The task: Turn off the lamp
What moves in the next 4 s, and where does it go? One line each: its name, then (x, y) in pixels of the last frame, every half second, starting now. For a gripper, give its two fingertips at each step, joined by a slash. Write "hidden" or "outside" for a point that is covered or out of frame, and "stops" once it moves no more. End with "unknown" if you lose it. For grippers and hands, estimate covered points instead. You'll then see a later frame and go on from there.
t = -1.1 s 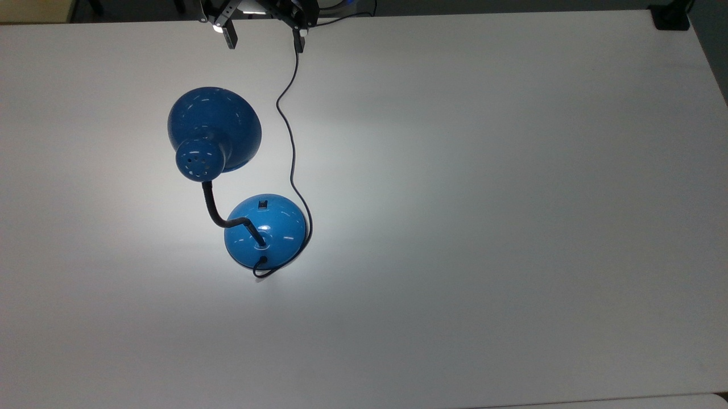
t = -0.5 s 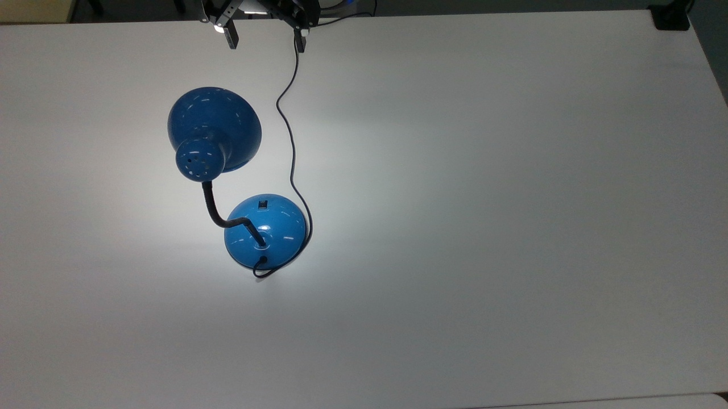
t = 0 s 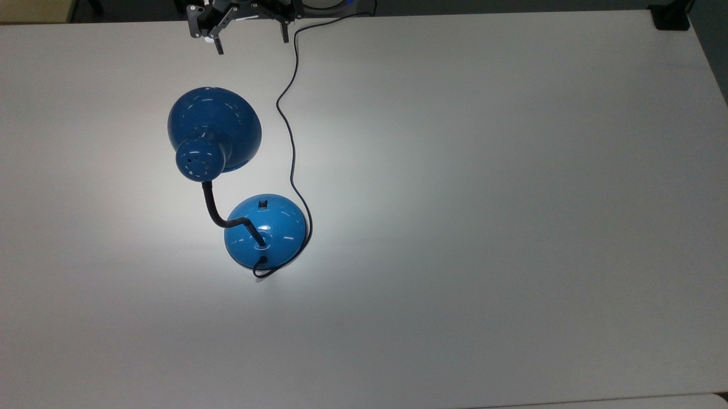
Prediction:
robot gripper: (221, 53)/(286, 42) (237, 119)/(268, 114) (253, 169)/(263, 168) (259, 192)/(264, 192) (259, 204)/(264, 204) (258, 205)/(264, 205) (253, 182)/(268, 181) (235, 117)/(279, 116) (224, 65)/(288, 64)

